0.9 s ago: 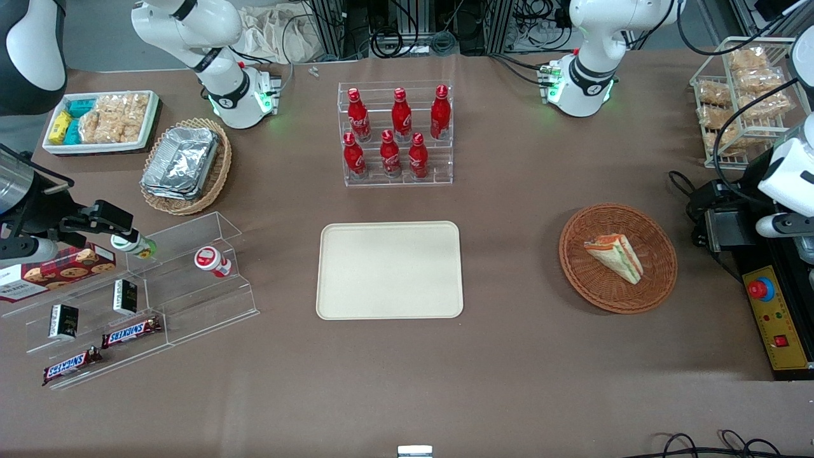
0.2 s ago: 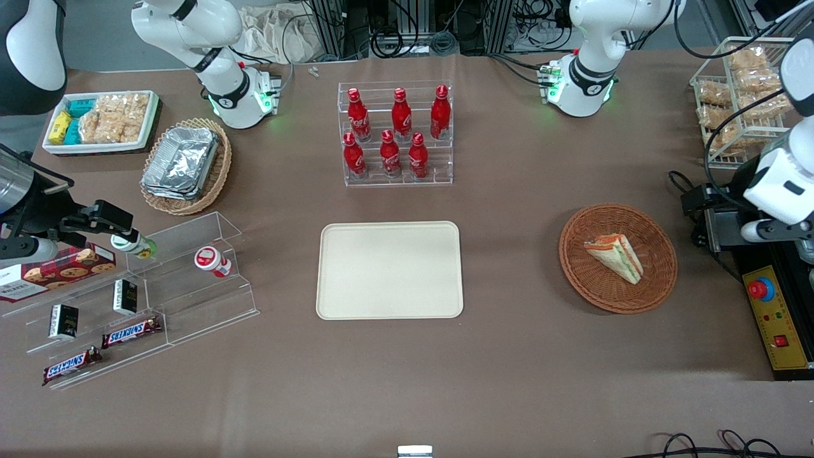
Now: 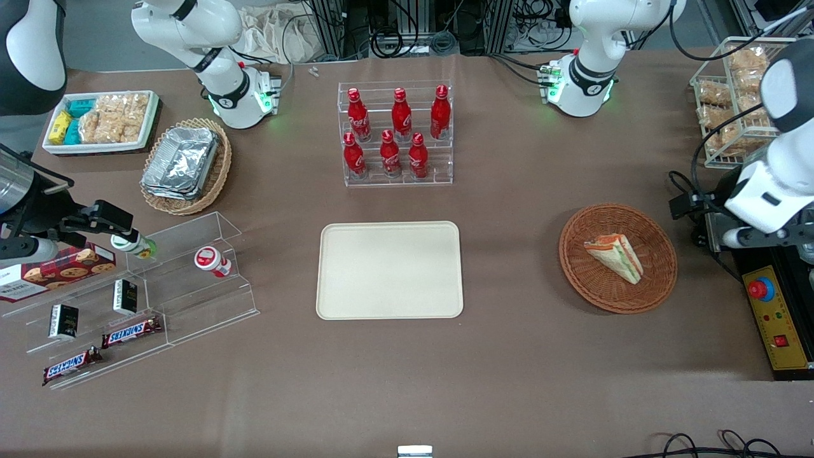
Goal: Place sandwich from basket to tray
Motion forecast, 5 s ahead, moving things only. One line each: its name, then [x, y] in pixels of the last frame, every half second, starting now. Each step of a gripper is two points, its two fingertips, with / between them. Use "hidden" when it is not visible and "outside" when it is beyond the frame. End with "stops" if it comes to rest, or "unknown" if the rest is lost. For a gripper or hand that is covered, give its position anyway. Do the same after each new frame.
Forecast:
triangular sandwich: [616, 257] [616, 257] [616, 257] [616, 257] [616, 257] [626, 239] [623, 227] [596, 224] [525, 241] [474, 254] [445, 264]
gripper: [672, 217]/[720, 213] [645, 239]/[681, 222] [622, 251]/[647, 227] [614, 262]/[635, 237] [615, 259]/[627, 242] [628, 238]/[632, 231] [648, 210]/[653, 205] [601, 210]/[607, 208] [516, 219]/[522, 218] [461, 238]/[466, 238] [439, 247]/[444, 247]

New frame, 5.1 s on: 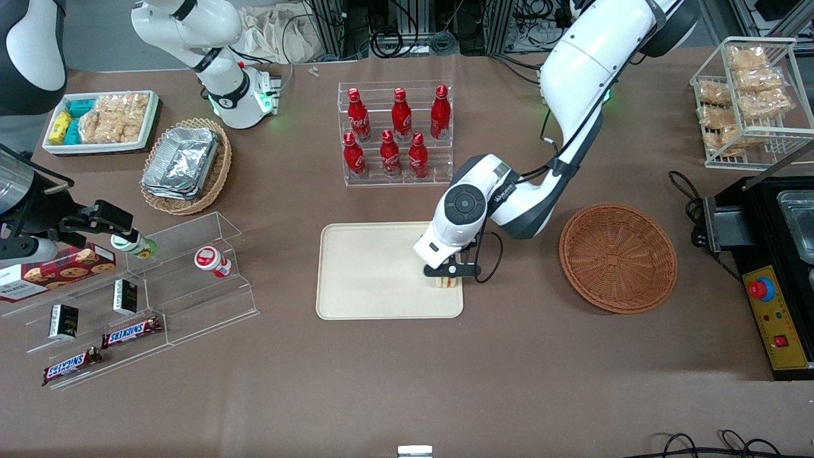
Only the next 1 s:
gripper: [441, 250]/[446, 250] [448, 250]/[476, 249] [537, 233]/[583, 234]

